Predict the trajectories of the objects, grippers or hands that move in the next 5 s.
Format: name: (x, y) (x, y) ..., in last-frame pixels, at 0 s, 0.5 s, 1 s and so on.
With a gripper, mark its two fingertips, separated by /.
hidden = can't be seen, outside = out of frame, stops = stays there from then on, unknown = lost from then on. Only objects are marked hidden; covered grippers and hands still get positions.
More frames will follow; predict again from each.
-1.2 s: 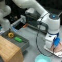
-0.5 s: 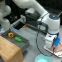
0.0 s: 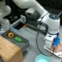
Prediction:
orange toy carrot: (51, 44) (51, 44) (51, 41) (51, 39) (50, 38) (48, 36) (45, 35) (39, 35) (36, 35) (33, 35) (29, 35)
gripper: (52, 45)/(54, 43) (52, 45)/(54, 42) (51, 43)/(53, 40) (51, 41)/(52, 38) (50, 39)/(51, 37) (47, 38)/(48, 36) (44, 37)/(44, 35) (40, 38)/(38, 35) (37, 37)/(34, 35) (34, 37)/(31, 35) (31, 36)/(27, 35)

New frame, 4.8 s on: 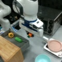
orange toy carrot: (30, 35) (27, 35) (21, 36) (20, 38) (20, 39) (22, 41) (24, 42) stops
gripper: (32, 36)/(29, 35) (28, 37)/(25, 35) (23, 38)/(20, 36) (22, 39)/(19, 37) (21, 41)/(19, 39) (23, 42)/(17, 38) (23, 42)/(17, 38) (24, 40)/(20, 35) (27, 37)/(26, 31) (29, 35)/(31, 30) (34, 34)/(38, 29)

